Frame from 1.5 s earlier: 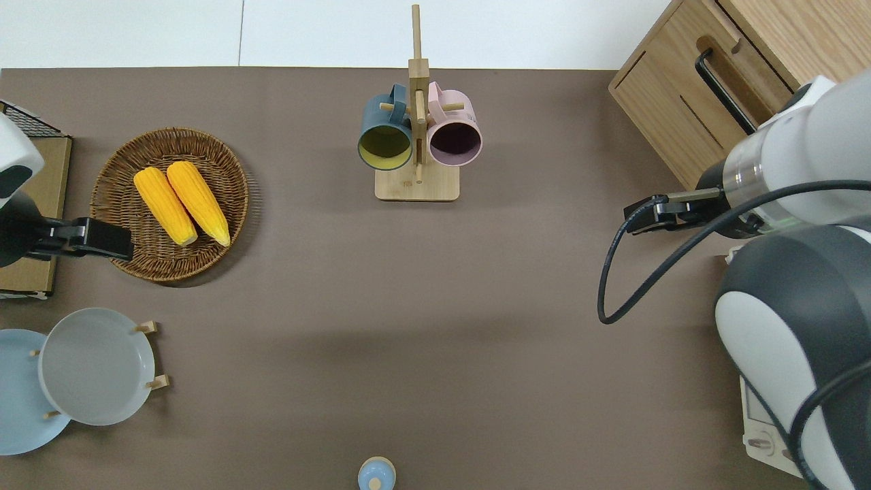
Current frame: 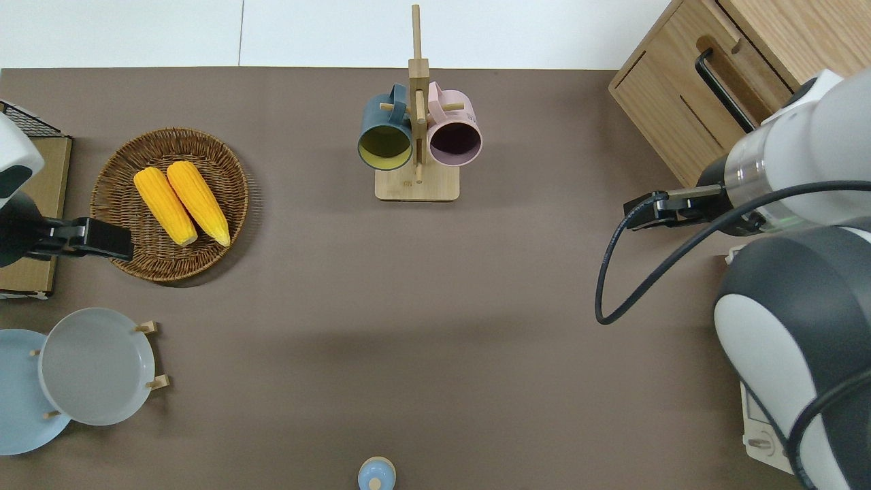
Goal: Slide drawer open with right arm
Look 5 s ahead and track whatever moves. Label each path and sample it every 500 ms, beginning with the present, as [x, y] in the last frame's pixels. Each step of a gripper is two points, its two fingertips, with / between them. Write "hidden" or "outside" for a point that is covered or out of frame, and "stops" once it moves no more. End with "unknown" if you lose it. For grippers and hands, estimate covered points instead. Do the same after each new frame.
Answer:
robot's right gripper: [711, 217]/[638, 223] [720, 213]/[645, 221] [744, 195]/[662, 220] [763, 161]/[685, 200] [758, 127]/[694, 173] [745, 112]/[693, 153] [759, 102]/[710, 138] [761, 99]/[718, 129] [764, 88]/[721, 115] [758, 87]/[738, 100] [745, 93]/[740, 97]

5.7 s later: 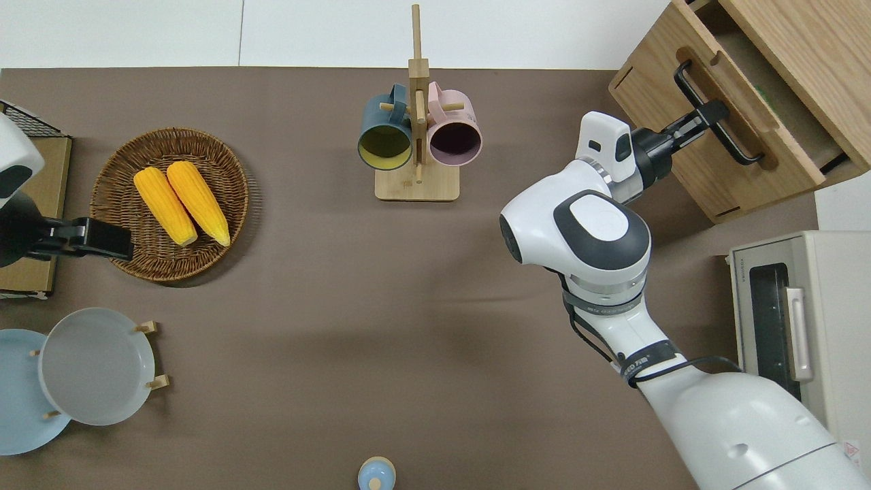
wooden drawer with black handle: [788, 72] [753, 95] [722, 116] [693, 134] [678, 144] stops
robot's right gripper: [725, 105]/[721, 108] [684, 132]/[680, 135] [648, 155]/[645, 157] [615, 176]/[612, 178] [599, 186]/[596, 189] [595, 186]/[589, 190] [588, 181]/[566, 199] [576, 185]/[552, 202] [553, 198]/[527, 215] [539, 218]/[497, 235] [583, 232]/[519, 244]

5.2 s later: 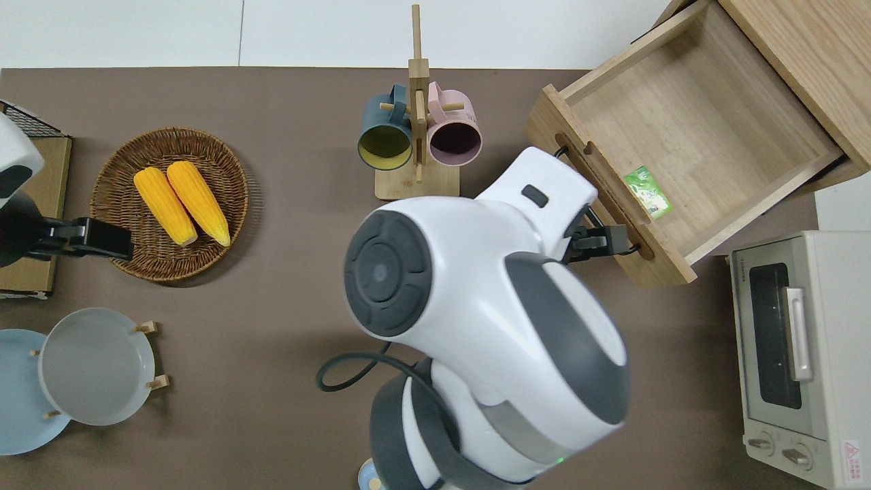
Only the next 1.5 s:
robot's right gripper: [608, 240]/[536, 248] [683, 244]/[598, 243] [759, 229]/[677, 225] [784, 219]/[708, 219]

